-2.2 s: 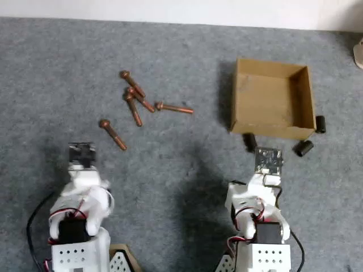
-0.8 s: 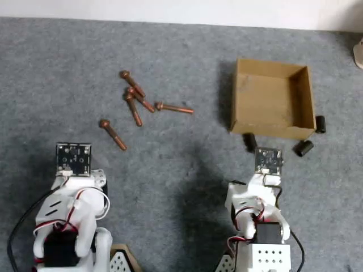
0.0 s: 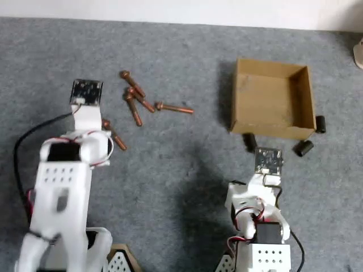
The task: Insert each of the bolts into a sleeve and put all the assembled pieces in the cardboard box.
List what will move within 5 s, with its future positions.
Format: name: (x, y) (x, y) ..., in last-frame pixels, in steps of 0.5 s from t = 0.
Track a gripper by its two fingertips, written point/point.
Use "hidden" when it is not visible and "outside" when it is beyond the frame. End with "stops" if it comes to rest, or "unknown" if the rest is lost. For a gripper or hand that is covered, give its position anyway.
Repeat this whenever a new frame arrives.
copper bolt: (113, 134) (113, 134) (113, 134) (113, 134) (106, 139) (106, 146) (110, 151) (114, 156) (117, 162) stops
left gripper: (90, 124)/(102, 125) (93, 128)/(113, 124) (98, 137)/(120, 126) (97, 140)/(117, 127) (97, 138)/(106, 132) (101, 141)/(107, 138) (105, 145)/(112, 143) (109, 149)/(117, 148) (113, 153)/(121, 153) stops
right gripper: (252, 185)/(245, 184) (252, 185)/(245, 184) (252, 185)/(245, 184) (252, 185)/(245, 184) (252, 185)/(245, 184) (252, 185)/(245, 184) (271, 177)/(263, 172) (295, 167)/(284, 158) (319, 156)/(306, 144) (316, 154)/(303, 140) (313, 151)/(299, 137)

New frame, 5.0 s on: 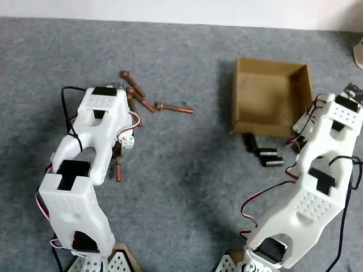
copper bolt: (117, 162) (122, 162) (127, 162) (129, 157) (130, 152) (133, 145) (136, 155) stops
black sleeve: (303, 148) (303, 148) (302, 148) hidden hidden (254, 128) (229, 148) (213, 176) (217, 187) (219, 185) (218, 178)
left gripper: (113, 153)/(121, 153) (118, 153)/(126, 153) (124, 152)/(132, 153) (126, 147)/(134, 148) (128, 141)/(136, 142) (130, 134)/(138, 135) (132, 145)/(140, 145) stops
right gripper: (313, 151)/(299, 137) (310, 151)/(300, 139) (308, 152)/(301, 143) (297, 143)/(288, 137) (286, 133)/(276, 130) (259, 128)/(248, 126) (234, 146)/(223, 147) (218, 173)/(208, 175) (222, 184)/(211, 187) (226, 185)/(213, 187) (229, 184)/(212, 186)

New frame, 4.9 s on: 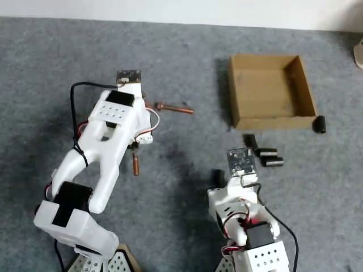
copper bolt: (136, 156) (136, 159) (136, 159) (136, 159) (136, 159) (136, 159) (136, 160) (137, 161) (144, 157) (161, 134) (176, 123)
black sleeve: (218, 178) (218, 178) (218, 178) hidden hidden hidden hidden hidden (202, 143) (203, 145) (203, 141)
left gripper: (131, 147)/(139, 147) (132, 150)/(140, 150) (132, 150)/(140, 150) (132, 150)/(140, 150) (132, 150)/(140, 150) (132, 151)/(140, 151) (132, 152)/(140, 152) (133, 152)/(141, 152) (140, 148)/(148, 148) (157, 125)/(165, 125) (172, 114)/(180, 115)
right gripper: (229, 184)/(212, 186) (229, 184)/(212, 186) (231, 179)/(214, 179) (230, 173)/(214, 171) (228, 179)/(211, 175) (224, 182)/(210, 179) (220, 179)/(209, 178) (213, 162)/(202, 163) (207, 142)/(196, 144) (208, 144)/(197, 146) (209, 141)/(197, 143)

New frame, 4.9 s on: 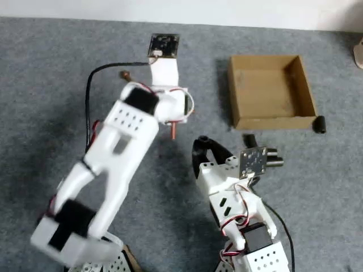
copper bolt: (173, 124) (186, 121) (199, 118) (194, 109) (187, 102) (188, 104) (187, 104) (192, 111) (198, 120) (204, 129) (209, 138)
black sleeve: (203, 141) hidden hidden hidden (196, 142) (192, 144) (193, 143) (200, 139) (204, 139) (206, 141) (208, 142)
left gripper: (169, 114)/(177, 114) (183, 115)/(191, 117) (196, 116)/(206, 119) (192, 109)/(202, 112) (186, 102)/(195, 104) (186, 105)/(196, 107) (185, 104)/(195, 107) (190, 111)/(200, 114) (185, 119)/(198, 125) (177, 127)/(194, 137) (168, 135)/(189, 150)
right gripper: (209, 141)/(197, 142) (208, 142)/(197, 144) (208, 143)/(197, 145) (205, 143)/(194, 145) (202, 142)/(191, 144) (198, 143)/(187, 146) (198, 141)/(188, 145) (205, 137)/(195, 140) (209, 138)/(198, 140) (212, 139)/(200, 142) (214, 141)/(202, 143)

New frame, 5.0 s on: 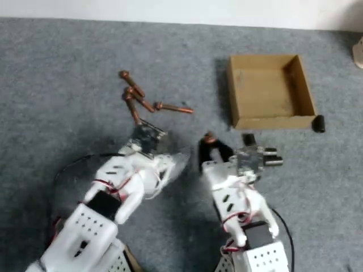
copper bolt: (209, 138) (220, 139) (227, 146) (241, 104) (247, 88) hidden (245, 103) (241, 103) stops
black sleeve: (208, 142) (220, 143) (227, 150) (241, 105) hidden hidden (245, 104) (242, 103) stops
left gripper: (168, 135)/(189, 150) (149, 161)/(168, 171) (144, 161)/(157, 166) (144, 162)/(157, 167) (143, 161)/(156, 166) (140, 156)/(152, 160) stops
right gripper: (214, 141)/(202, 143) (225, 143)/(213, 143) (233, 150)/(221, 150) (248, 105)/(237, 107) (254, 92)/(243, 94) (261, 95)/(247, 96) (285, 82)/(270, 81) (321, 82)/(306, 79) (331, 103)/(316, 99) (334, 114)/(319, 110) (331, 123)/(316, 120)

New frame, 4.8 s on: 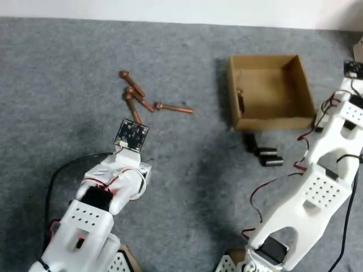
copper bolt: (240, 103) (239, 103) (239, 102) (232, 99) stops
black sleeve: (240, 103) (240, 103) (239, 102) (232, 99) stops
cardboard box: (271, 92) (270, 92) (270, 92) (264, 90) stops
right gripper: (332, 122)/(316, 119) (330, 124)/(314, 121) (328, 124)/(313, 120) (326, 121)/(307, 118) (323, 124)/(305, 122) (325, 123)/(308, 120) (327, 124)/(312, 118) (326, 125)/(313, 116) (324, 126)/(312, 116) stops

